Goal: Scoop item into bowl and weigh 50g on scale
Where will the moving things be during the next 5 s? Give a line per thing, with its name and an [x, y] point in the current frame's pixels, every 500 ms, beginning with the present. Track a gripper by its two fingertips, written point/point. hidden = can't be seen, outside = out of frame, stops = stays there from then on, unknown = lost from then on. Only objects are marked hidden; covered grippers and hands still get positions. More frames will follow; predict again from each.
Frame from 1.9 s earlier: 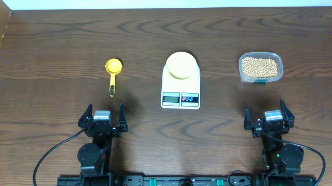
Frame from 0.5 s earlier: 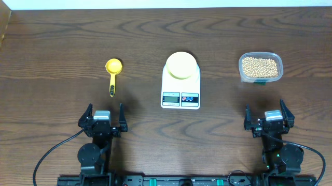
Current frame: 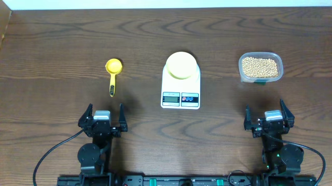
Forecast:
yellow measuring scoop: [114, 74] [114, 74] [114, 74] [114, 74] [114, 74] [114, 74] [114, 74] [114, 74] [113, 74] [108, 66] [102, 55]
robot's left gripper: [93, 105]/[121, 105] [93, 105]/[121, 105] [88, 96]/[117, 96] [88, 66]/[117, 68] [98, 56]/[123, 58] [94, 53]/[113, 54] [102, 64]/[112, 64] [104, 64]/[111, 64] [106, 67]/[110, 67] [109, 67]/[110, 67] [101, 51]/[101, 51]

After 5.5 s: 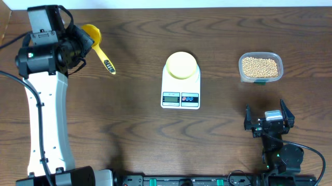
yellow measuring scoop: [96, 45] [107, 45] [119, 43] [131, 42] [153, 55] [166, 49] [171, 44] [170, 41] [174, 45] [177, 48] [180, 52]
robot's left gripper: [85, 43]/[85, 42] [92, 43]/[92, 43] [93, 41]/[93, 40] [121, 43]/[122, 42] [146, 60]/[147, 59] [158, 48]/[159, 47] [157, 41]/[157, 40] [158, 41]/[159, 40] [162, 48]/[163, 47] [166, 52]/[166, 51] [169, 58]/[170, 57]
robot's right gripper: [248, 105]/[279, 101] [248, 105]/[279, 101] [248, 105]/[279, 101] [248, 105]/[279, 101] [248, 105]/[279, 101] [237, 107]/[267, 95] [242, 96]/[259, 88] [214, 53]/[224, 52] [196, 52]/[203, 60] [195, 50]/[198, 52] [182, 56]/[185, 57]

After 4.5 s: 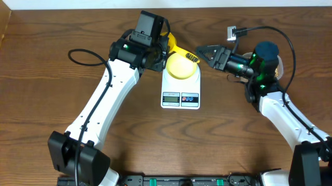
yellow measuring scoop: [177, 48] [180, 52] [179, 54] [178, 54] [178, 54] [181, 53] [189, 58] [212, 58] [233, 64] [239, 67] [240, 68]
robot's left gripper: [166, 52]/[166, 51] [169, 58]/[170, 57] [168, 59]/[168, 58] [168, 59]/[168, 58] [168, 60]/[168, 58] [169, 57]/[170, 52] [150, 45]/[154, 41] [149, 58]/[155, 58] [175, 89]/[178, 89] [183, 99]/[184, 100] [184, 98]/[185, 98]
robot's right gripper: [195, 50]/[198, 52] [182, 56]/[185, 57] [178, 58]/[180, 59] [179, 57]/[180, 58] [179, 58]/[179, 58] [182, 58]/[182, 58] [191, 61]/[191, 61] [215, 60]/[215, 60] [237, 69]/[237, 69] [239, 70]/[239, 70] [240, 71]/[240, 71]

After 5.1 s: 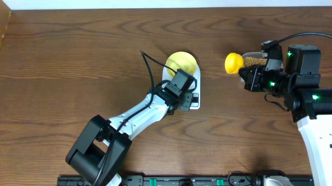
yellow measuring scoop: [241, 68] [241, 68] [241, 68] [241, 68] [241, 68] [241, 67] [243, 65] [247, 60] [249, 58] stops
robot's left gripper: [184, 98]/[184, 98] [184, 97]/[184, 97] [184, 97]/[185, 98] [184, 98]/[185, 98] [185, 97]/[186, 97] [184, 93]/[184, 93] [181, 85]/[182, 85] [140, 31]/[141, 30] [135, 37]/[136, 37] [154, 59]/[155, 59] [154, 80]/[155, 81]
robot's right gripper: [240, 71]/[240, 71] [240, 71]/[240, 71] [240, 71]/[240, 71] [240, 71]/[240, 71] [240, 71]/[240, 71] [240, 70]/[240, 70] [242, 70]/[242, 70] [245, 62]/[245, 62] [248, 61]/[248, 61] stops

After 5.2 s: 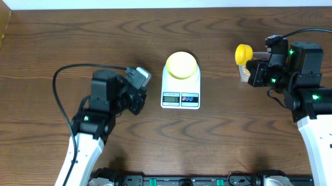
robot's left gripper: [147, 86]/[148, 87] [138, 85]/[156, 100] [142, 93]/[158, 110] [141, 93]/[157, 112] [140, 91]/[156, 110] [135, 79]/[150, 101] [136, 75]/[150, 97] [135, 74]/[151, 97] stops

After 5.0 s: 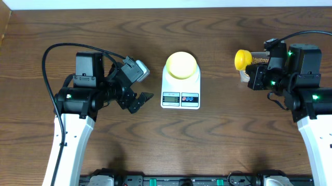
yellow measuring scoop: [249, 65] [250, 61] [252, 57] [254, 54] [257, 52] [263, 53] [273, 57] [274, 61] [274, 62] stops
robot's right gripper: [247, 68]/[247, 68] [246, 75]/[246, 75] [251, 71]/[251, 71] [254, 55]/[254, 55] [256, 55]/[256, 55] [260, 56]/[260, 56] [271, 60]/[271, 60] [275, 63]/[275, 63] [271, 65]/[271, 65] [275, 64]/[275, 64] [270, 65]/[270, 65]

